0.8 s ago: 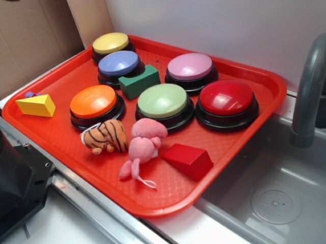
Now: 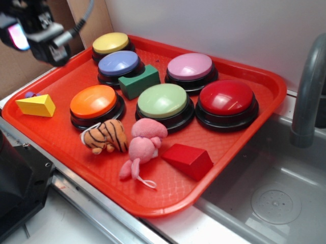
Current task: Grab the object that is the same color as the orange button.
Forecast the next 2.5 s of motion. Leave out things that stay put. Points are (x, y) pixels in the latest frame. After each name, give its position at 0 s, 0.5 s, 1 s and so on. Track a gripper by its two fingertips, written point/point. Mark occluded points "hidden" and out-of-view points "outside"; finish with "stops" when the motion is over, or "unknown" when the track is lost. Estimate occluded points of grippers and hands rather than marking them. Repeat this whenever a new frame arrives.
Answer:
orange striped tiger plush: (104, 137) (104, 137) (104, 137) (100, 112) (95, 87) (90, 63)
robot's right gripper: (26, 48)/(55, 58) (62, 98)/(97, 109) (79, 126)/(115, 136) (91, 145)/(124, 153) (95, 142)/(118, 148) (84, 81)/(103, 88)

